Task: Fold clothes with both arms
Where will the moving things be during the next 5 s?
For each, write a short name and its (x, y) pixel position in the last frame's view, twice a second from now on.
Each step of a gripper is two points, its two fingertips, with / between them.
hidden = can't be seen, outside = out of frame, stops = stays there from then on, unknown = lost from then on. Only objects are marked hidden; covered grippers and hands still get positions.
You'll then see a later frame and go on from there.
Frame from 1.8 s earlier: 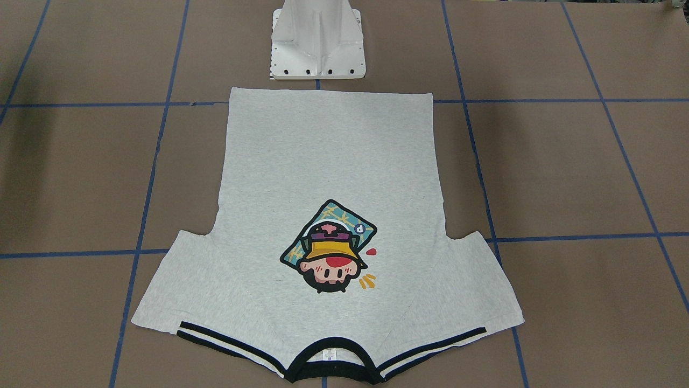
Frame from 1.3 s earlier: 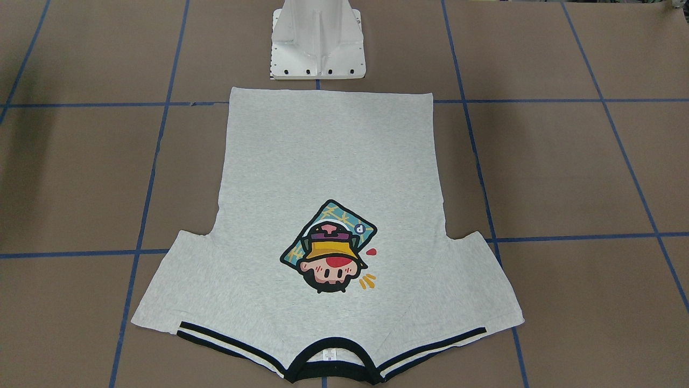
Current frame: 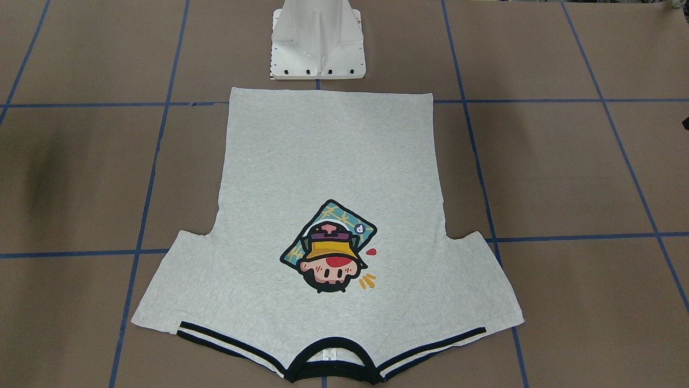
robot's left gripper: outside/(683, 134) outside/(683, 134) outside/(684, 134) outside/(683, 134) outside/(683, 134) outside/(683, 134) outside/(683, 134) outside/(684, 133) outside/(684, 131) outside/(683, 135) (681, 178)/(641, 166)
robot's right gripper: outside (50, 280)/(6, 279) (128, 321)/(91, 313) (147, 330)/(114, 322) (146, 327)/(120, 320) (135, 325)/(131, 324) (149, 324)/(149, 324) (221, 319)/(221, 319) (235, 332)/(235, 332) (260, 320)/(241, 313) (195, 291)/(159, 276)

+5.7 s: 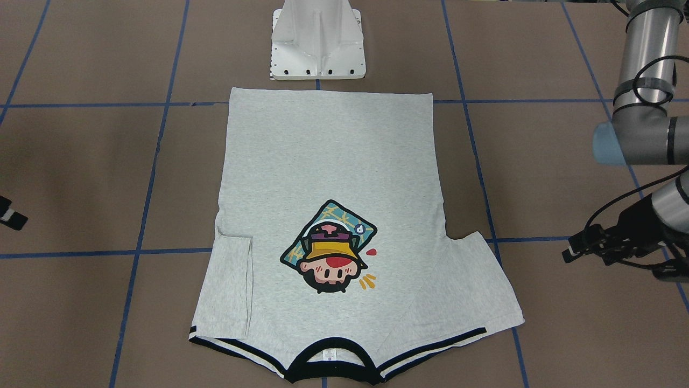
robot's left gripper: (600, 268)/(563, 264) (566, 308)/(529, 307) (535, 314)/(505, 313) (520, 317)/(500, 316) (506, 320)/(505, 320) (461, 315)/(460, 315) (404, 312)/(403, 312) (416, 336)/(414, 336) (411, 308)/(384, 310) (412, 235)/(389, 231) (431, 183)/(409, 176)
robot's right gripper: (24, 224)/outside outside outside outside outside outside outside outside (6, 229)/outside (120, 189)/(88, 177) (206, 134)/(179, 120)

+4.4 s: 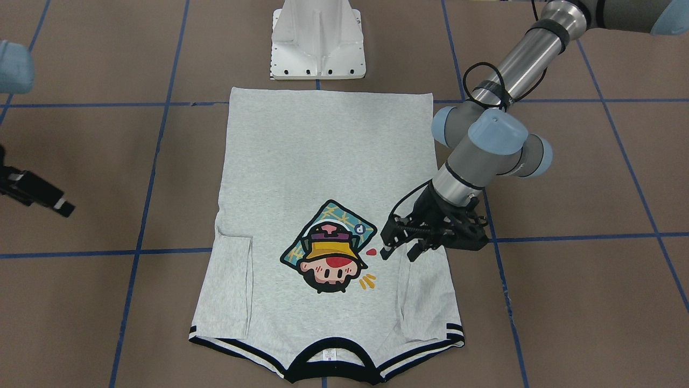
robot's left gripper: (409, 249)/(385, 245) (427, 191)/(405, 185) (443, 164)/(421, 156) (445, 163)/(423, 154) (446, 162)/(424, 154) (448, 162)/(425, 154) (448, 162)/(426, 154) (451, 161)/(428, 154) (443, 131)/(424, 128) (448, 113)/(430, 114) (444, 101)/(425, 106)
robot's right gripper: (94, 202)/(60, 190) (195, 142)/(166, 129) (239, 104)/(215, 91) (247, 92)/(226, 80) (246, 95)/(227, 83) (245, 97)/(226, 86) (244, 97)/(232, 90) (239, 94)/(239, 93) (240, 88)/(239, 88) stops

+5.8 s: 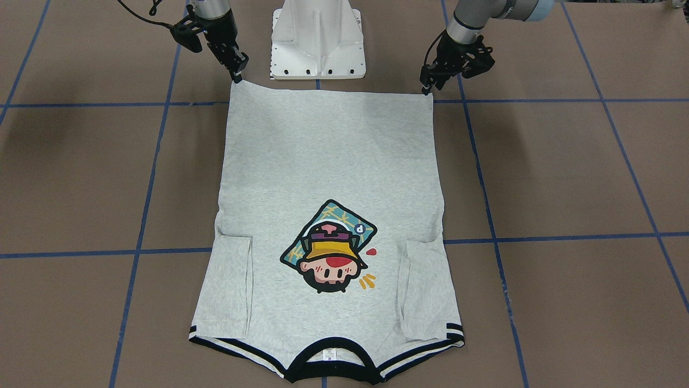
grey cartoon-print T-shirt: (329, 236) (329, 236) (329, 236) (327, 231) (322, 220) (317, 209) (316, 214) (317, 231) (318, 244) (318, 252) (317, 256)
robot's left gripper: (436, 94)/(422, 98) (432, 96)/(422, 100) (427, 100)/(427, 100) (419, 85)/(419, 85) (410, 65)/(410, 65) (406, 57)/(406, 57) (404, 65)/(403, 65) (407, 140)/(407, 140) (428, 198)/(428, 198) (437, 245)/(437, 245) (447, 269)/(447, 269)
robot's right gripper: (239, 83)/(238, 83) (239, 83)/(238, 83) (239, 82)/(239, 82) (241, 78)/(240, 78) (224, 66)/(223, 66) (217, 56)/(216, 56) (210, 77)/(209, 76) (207, 133)/(207, 132) (195, 200)/(195, 199) (186, 264)/(185, 263) (181, 293)/(180, 292)

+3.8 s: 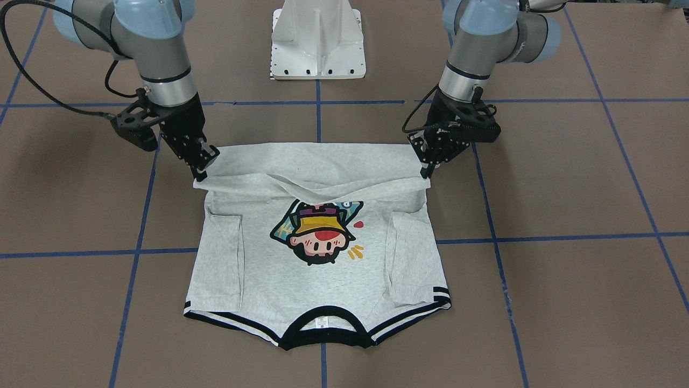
grey cartoon-print T-shirt: (318, 241) (318, 249) (317, 255) (317, 258) (317, 259) (317, 259) (317, 260) (317, 260) (317, 260) (317, 260) (309, 250)
robot's left gripper: (423, 180)/(422, 180) (435, 230)/(435, 230) (445, 263)/(444, 263) (450, 282)/(450, 282) (451, 287)/(451, 287) (465, 295)/(456, 296) (473, 296)/(452, 297) (472, 292)/(451, 294) stops
robot's right gripper: (202, 176)/(201, 176) (186, 243)/(186, 243) (183, 289)/(183, 289) (177, 297)/(176, 296) (178, 298)/(178, 297) (182, 297)/(178, 294) (195, 255)/(176, 243) (204, 210)/(186, 195) (216, 198)/(199, 180) (213, 194)/(202, 183) (209, 184)/(208, 183)

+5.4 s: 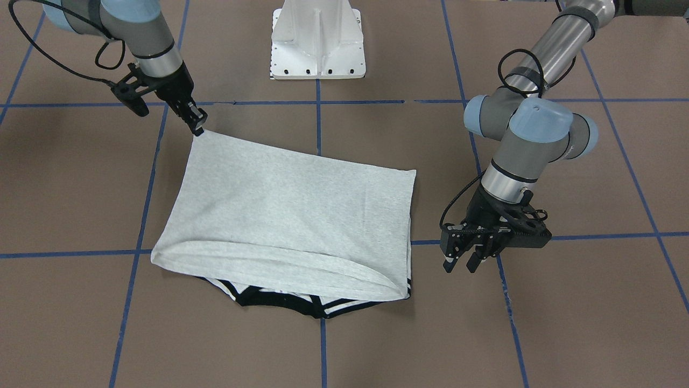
grey cartoon-print T-shirt: (293, 226) (285, 205) (276, 184) (268, 162) (267, 160) (267, 160) (271, 161) (283, 167) (297, 181) (318, 213) (332, 234)
robot's left gripper: (466, 274)/(445, 274) (450, 235)/(427, 233) (427, 181)/(407, 180) (395, 138)/(376, 139) (391, 137)/(372, 139) (390, 145)/(371, 148) (386, 150)/(374, 151) (389, 162)/(389, 162) (416, 228)/(415, 228) (415, 319)/(413, 319) (432, 300)/(410, 303)
robot's right gripper: (199, 134)/(199, 134) (211, 58)/(210, 58) (216, 61)/(199, 52) (204, 134)/(179, 117) (197, 150)/(173, 132) (196, 150)/(172, 132) (197, 149)/(173, 132) (197, 148)/(173, 131) (200, 145)/(175, 128) (204, 142)/(179, 126) (234, 138)/(206, 124)

